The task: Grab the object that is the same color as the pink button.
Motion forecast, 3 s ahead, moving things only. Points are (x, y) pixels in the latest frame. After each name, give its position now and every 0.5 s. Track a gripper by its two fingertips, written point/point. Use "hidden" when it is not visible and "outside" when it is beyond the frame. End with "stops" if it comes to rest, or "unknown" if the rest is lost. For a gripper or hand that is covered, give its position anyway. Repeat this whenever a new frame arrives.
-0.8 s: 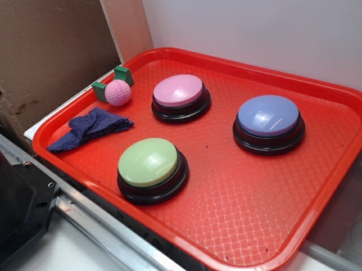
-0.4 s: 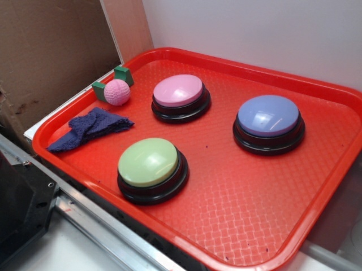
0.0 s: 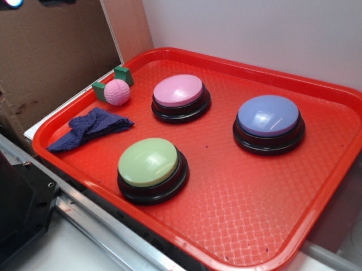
pink dimpled ball: (117, 92) (117, 92) (117, 92) (117, 92) (116, 94) (117, 82) (118, 71)
robot's right gripper: (19, 5)/(63, 0) (74, 40)/(121, 24) (92, 63)/(129, 43) (99, 81)/(132, 62) (103, 99)/(134, 82) (111, 102)/(134, 90) (110, 82)/(133, 75)

